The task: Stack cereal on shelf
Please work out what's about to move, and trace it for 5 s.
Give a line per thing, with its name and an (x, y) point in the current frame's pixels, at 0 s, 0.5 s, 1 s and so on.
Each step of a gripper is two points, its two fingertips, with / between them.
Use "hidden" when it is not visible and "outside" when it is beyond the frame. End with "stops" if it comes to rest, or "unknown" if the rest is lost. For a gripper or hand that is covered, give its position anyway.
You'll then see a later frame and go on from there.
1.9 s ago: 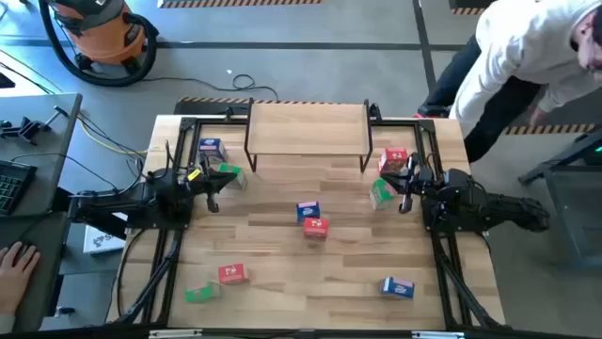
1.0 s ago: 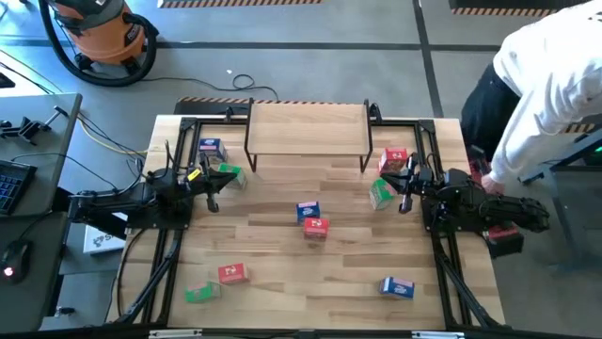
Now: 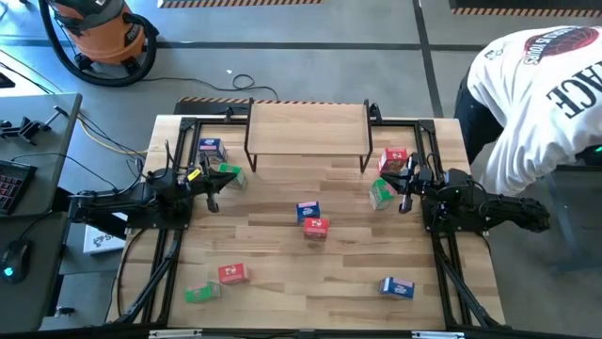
robot's left gripper: (237, 175)/(237, 175) (236, 175)/(237, 175) (237, 176)/(237, 176) (238, 170)/(238, 170) (240, 164)/(240, 164) stops
robot's right gripper: (381, 175)/(381, 175) (382, 171)/(382, 171) (394, 160)/(394, 160) (386, 144)/(386, 144) (386, 150)/(391, 142) (394, 154)/(398, 141) (392, 159)/(395, 146) (392, 159)/(395, 147) (396, 156)/(401, 142) (399, 165)/(404, 149) (398, 164)/(402, 144)

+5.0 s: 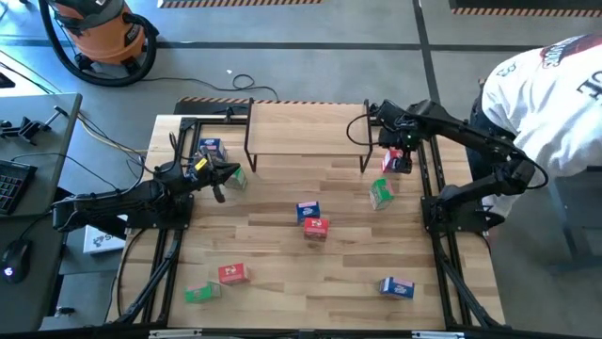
red cereal box: (395, 161) (395, 161) (395, 160) (395, 161) (396, 162) (396, 163) (399, 157) (397, 106) (357, 92) (352, 105) (354, 105)
robot's right gripper: (398, 164)/(402, 144) (396, 158)/(400, 139) (395, 159)/(399, 139) (394, 165)/(397, 146) (396, 165)/(399, 149) (399, 163)/(401, 154) (402, 154)/(405, 146) (406, 107)/(411, 98) (365, 95)/(368, 86) (357, 106)/(359, 97) (358, 106)/(362, 93)

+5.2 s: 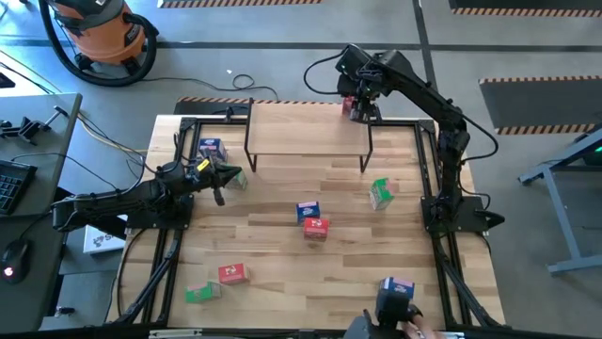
robot's right gripper: (358, 106)/(361, 93) (356, 101)/(358, 88) (353, 100)/(355, 87) (355, 89)/(357, 78) (380, 88)/(380, 87) (367, 88)/(367, 88) (367, 83)/(367, 83) (359, 95)/(359, 95) (345, 101)/(345, 101) (344, 92)/(344, 92) (365, 65)/(365, 65)

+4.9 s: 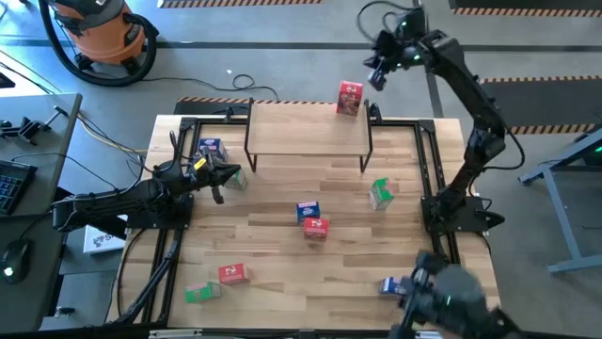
robot's right gripper: (364, 64)/(364, 64) (358, 76)/(358, 76) (356, 76)/(356, 76) (351, 78)/(351, 78) (348, 83)/(348, 83) (346, 84)/(346, 84) (345, 86)/(345, 86) (356, 70)/(356, 70) (358, 77)/(358, 77) (352, 113)/(352, 113) (355, 108)/(355, 108)

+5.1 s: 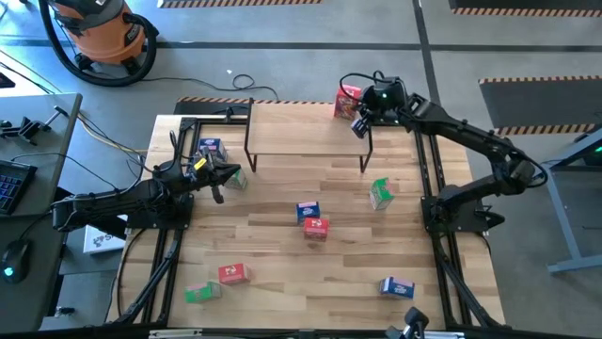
robot's left gripper: (241, 167)/(241, 167) (241, 167)/(241, 167) (241, 169)/(241, 169) (246, 170)/(246, 171) (247, 184)/(247, 185) (236, 181)/(236, 186) (232, 178)/(232, 185) (229, 174)/(230, 179) (229, 174)/(231, 182) (230, 172)/(230, 188) (230, 167)/(229, 183)
robot's right gripper: (355, 108)/(355, 108) (356, 107)/(356, 107) (353, 130)/(353, 130) (346, 146)/(346, 146) (348, 164)/(348, 164) stops

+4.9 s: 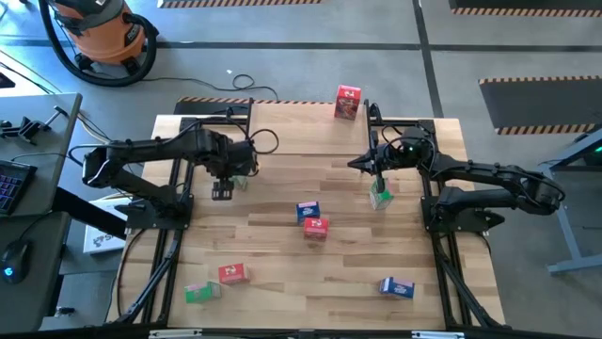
green cereal box: (232, 177) (232, 177) (233, 177) (233, 177) (233, 177) (233, 178) (237, 175) (259, 154) (286, 133) (296, 126) (300, 124)
robot's left gripper: (230, 168)/(229, 183) (230, 165)/(228, 180) (229, 162)/(228, 177) (229, 161)/(228, 176) (229, 161)/(228, 176) (228, 167)/(227, 181) (232, 167)/(232, 177) (250, 140)/(251, 151) (278, 121)/(279, 131) (292, 115)/(293, 125) (295, 112)/(296, 125)

